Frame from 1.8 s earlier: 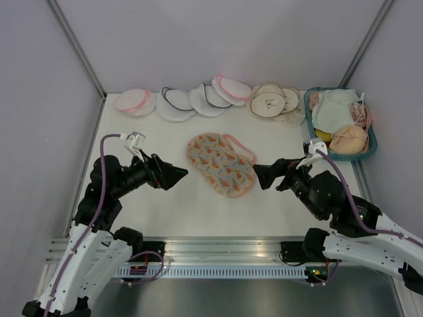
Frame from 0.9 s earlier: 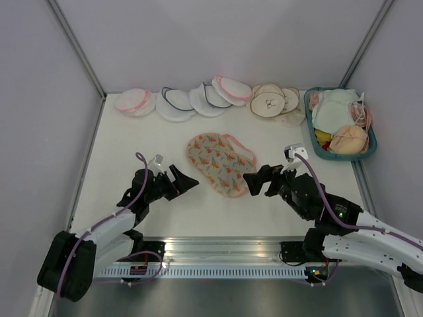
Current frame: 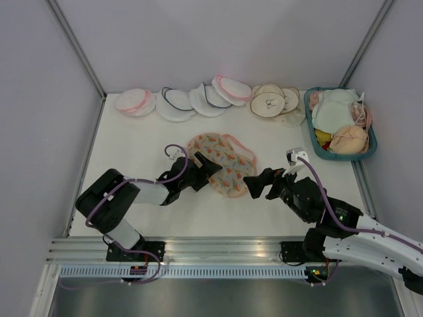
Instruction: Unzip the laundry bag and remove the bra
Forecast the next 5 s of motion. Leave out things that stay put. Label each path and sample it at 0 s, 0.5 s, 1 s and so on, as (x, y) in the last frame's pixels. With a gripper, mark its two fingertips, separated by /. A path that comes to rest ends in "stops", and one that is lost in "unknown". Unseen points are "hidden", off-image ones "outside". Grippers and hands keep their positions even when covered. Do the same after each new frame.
pink floral mesh laundry bag: (221, 164) (221, 164) (218, 161) (215, 159) (213, 158) (213, 159) (212, 159) (213, 158) (218, 162) (216, 167) (211, 167)
robot's left gripper: (210, 180)/(221, 167) (214, 178)/(219, 171) (214, 173)/(214, 173) (210, 164)/(210, 164) (210, 166)/(210, 166) (210, 168)/(210, 168) (210, 169)/(210, 169) (208, 166)/(208, 166) (199, 164)/(208, 159) (197, 180)/(209, 173) (192, 204)/(198, 190)
robot's right gripper: (244, 177)/(264, 173) (245, 180)/(264, 175) (238, 186)/(254, 182) (226, 199)/(237, 195) (219, 195)/(230, 191) (217, 185)/(227, 182) (223, 183)/(223, 183) (236, 187)/(236, 187) (249, 188)/(249, 188) (233, 200)/(233, 200) (203, 201)/(203, 201)

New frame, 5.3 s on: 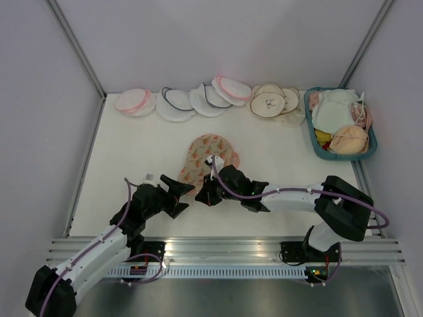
pink floral mesh laundry bag: (208, 165) (209, 166) (206, 166) (212, 162) (224, 161) (231, 169) (224, 178) (221, 178) (217, 163) (220, 156) (224, 160)
robot's left gripper: (188, 203)/(193, 187) (191, 191)/(194, 180) (189, 181)/(189, 181) (193, 175)/(193, 175) (196, 161)/(205, 154) (192, 183)/(201, 173) (197, 191)/(204, 178) (205, 184)/(205, 184) (196, 167)/(196, 167) (194, 143)/(202, 133) (195, 163)/(208, 153)
robot's right gripper: (196, 198)/(196, 198) (198, 197)/(198, 197) (209, 200)/(209, 200) (233, 187)/(233, 187) (246, 185)/(246, 185) (223, 192)/(223, 192) (207, 196)/(207, 196) (209, 197)/(209, 197) (228, 193)/(228, 193) (241, 189)/(241, 189) (236, 195)/(236, 195)

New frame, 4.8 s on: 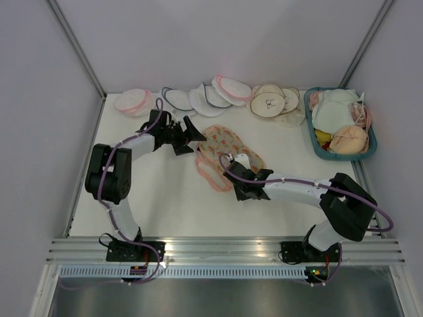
pink floral mesh laundry bag: (226, 158) (221, 164) (218, 166) (219, 163) (226, 155) (229, 157) (229, 159) (229, 161) (230, 161) stops
robot's left gripper: (194, 150)/(206, 140) (197, 194)/(209, 182) (208, 184)/(214, 176) (211, 179)/(211, 179) (213, 164)/(213, 164) (214, 172)/(214, 172) (209, 180)/(220, 175) (181, 167)/(196, 162) (169, 166)/(184, 159) (167, 174)/(181, 165) (167, 176)/(181, 167)
robot's right gripper: (242, 193)/(242, 193) (215, 198)/(215, 198) (207, 200)/(207, 200) (212, 203)/(212, 203) (234, 196)/(234, 196) (250, 187)/(250, 187) (255, 184)/(255, 184) (255, 183)/(276, 177) (212, 178)/(231, 169) (207, 182)/(216, 177) (216, 177)/(216, 177)

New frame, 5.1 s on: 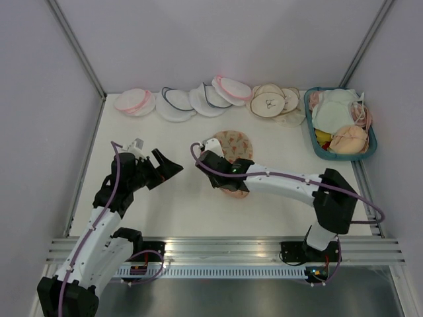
pink floral mesh laundry bag: (231, 163) (230, 168) (230, 170) (233, 172) (251, 172) (254, 173) (259, 175) (261, 175) (265, 175) stops
black bra: hidden (229, 166) (230, 166) (236, 165) (263, 164) (268, 167) (280, 168) (282, 169) (287, 168) (288, 166) (306, 128)
robot's left gripper: (167, 176)/(181, 167) (185, 185)/(195, 175) (208, 187)/(215, 174) (212, 180)/(218, 168) (209, 183)/(214, 170) (209, 182)/(214, 170) (208, 180)/(213, 168) (204, 181)/(210, 171) (199, 184)/(206, 173) stops
robot's right gripper: (217, 176)/(217, 176) (226, 182)/(226, 182) (229, 178)/(229, 178) (239, 174)/(239, 174) (276, 175)/(276, 175) (279, 176)/(279, 176) (285, 171)/(302, 182) (279, 167)/(295, 173) (280, 163)/(291, 166) (287, 157)/(287, 157) (324, 108)/(324, 108)

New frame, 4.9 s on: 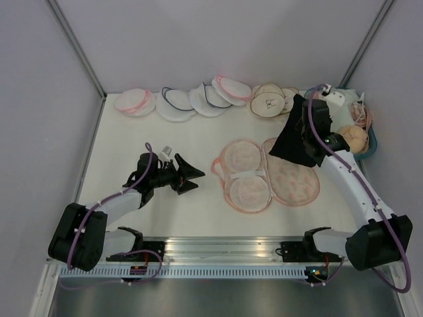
pink floral mesh laundry bag: (266, 174) (266, 174) (266, 174) (266, 174) (266, 174) (266, 174) (263, 172) (251, 169) (240, 167) (227, 168) (222, 170)
black bra: (297, 135) (332, 108) (346, 102) (346, 106) (350, 106) stops
robot's left gripper: (198, 185)/(204, 174) (198, 181)/(205, 170) (197, 178)/(204, 167) (197, 177)/(204, 166) (195, 179)/(203, 168) (192, 185)/(200, 174) (189, 187)/(196, 176) (188, 187)/(195, 175) (187, 187)/(194, 175) (173, 172)/(182, 164) (167, 179)/(177, 169)
robot's right gripper: (308, 121)/(308, 121) (375, 73)/(375, 73) (353, 99)/(353, 99) (350, 76)/(365, 91) (315, 121)/(333, 134) (309, 167)/(326, 181) (300, 182)/(312, 193) (299, 182)/(299, 182) (284, 173)/(284, 173) (230, 180)/(230, 180) (191, 203)/(202, 190)

